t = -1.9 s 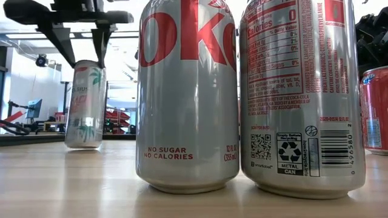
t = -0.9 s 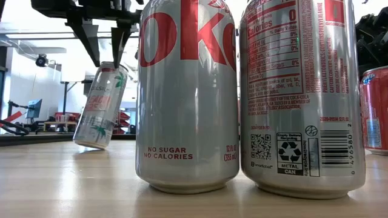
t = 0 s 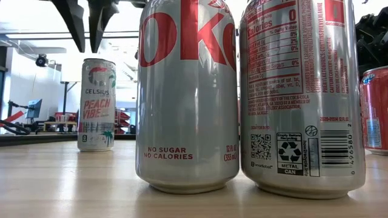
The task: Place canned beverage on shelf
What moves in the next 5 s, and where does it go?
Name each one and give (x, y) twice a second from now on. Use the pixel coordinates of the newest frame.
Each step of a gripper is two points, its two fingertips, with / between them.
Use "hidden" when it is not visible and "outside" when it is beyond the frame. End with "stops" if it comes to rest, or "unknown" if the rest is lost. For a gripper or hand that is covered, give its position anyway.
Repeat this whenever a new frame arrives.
white Celsius Peach Vibe can: (97, 105) (97, 105) (97, 105) (96, 105) (97, 105) (113, 105) (138, 105) (151, 106) hidden hidden hidden
robot's left gripper: (87, 51)/(95, 51) (79, 39)/(108, 39) (80, 56)/(117, 61) (80, 69)/(114, 74) (85, 85)/(120, 89) (94, 87)/(120, 88) (122, 89)/(145, 87) (136, 87)/(157, 84) (140, 95)/(161, 94) (136, 97)/(161, 95) (136, 67)/(168, 61)

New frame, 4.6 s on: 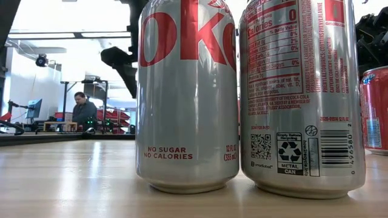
blue and silver can: hidden hidden hidden hidden hidden hidden hidden hidden (10, 80) (119, 86) hidden
robot's left gripper: (136, 95)/(162, 93) (136, 55)/(168, 47) (127, 19)/(160, 7) (87, 21)/(129, 10) outside outside outside outside outside/(40, 36) (105, 60)/(134, 59) (146, 73)/(170, 70)

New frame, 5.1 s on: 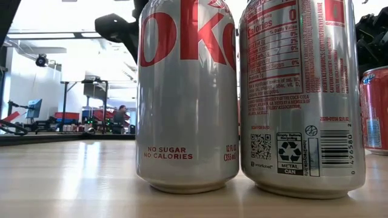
robot's left gripper: (148, 74)/(170, 71) (145, 77)/(167, 74) (145, 81)/(165, 79) (142, 86)/(163, 84) (135, 86)/(170, 83) (137, 70)/(178, 62) (140, 39)/(180, 28) (129, 29)/(162, 19) (121, 59)/(142, 43) (133, 86)/(144, 71) (136, 80)/(145, 68)

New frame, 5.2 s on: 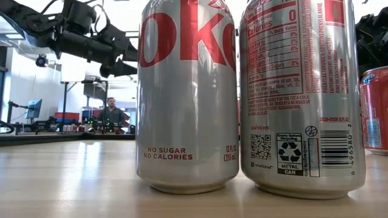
robot's left gripper: (139, 72)/(147, 61) (113, 75)/(121, 66) (101, 94)/(109, 83) (99, 76)/(106, 73) stops
robot's right gripper: (313, 91)/(313, 92) (313, 91)/(313, 92) (313, 91)/(313, 92) (313, 91)/(313, 92) (313, 91)/(313, 92) (312, 86)/(311, 88) (308, 66)/(308, 69) (312, 35)/(312, 37) (346, 54)/(347, 56) (347, 64)/(349, 65) (347, 68)/(350, 69)

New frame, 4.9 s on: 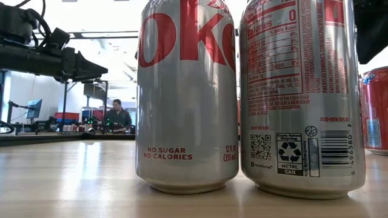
robot's right gripper: (348, 68)/(350, 69) (357, 67)/(359, 68) (359, 70)/(362, 71) (360, 64)/(369, 71) (369, 59)/outside (362, 58)/(385, 77) (365, 78)/(379, 91) (370, 94)/(377, 100) (368, 101)/(385, 104) (364, 103)/outside (364, 103)/outside

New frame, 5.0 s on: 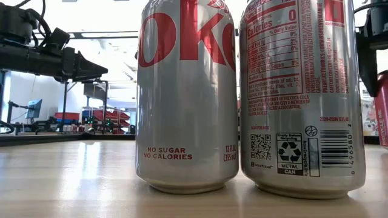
red Fanta strawberry can: (387, 110) (384, 111) (380, 112) (375, 113) (372, 113) (377, 113) (378, 113) (378, 113) (378, 113) (374, 106) (364, 90)
robot's right gripper: (364, 103)/outside (354, 110)/outside (337, 106)/outside (327, 106)/(381, 98) (333, 102)/(382, 93) (347, 97)/outside (345, 111)/(387, 111) (334, 111)/(375, 114) (333, 112)/(370, 116) (335, 110)/(366, 114) (325, 86)/(355, 89)

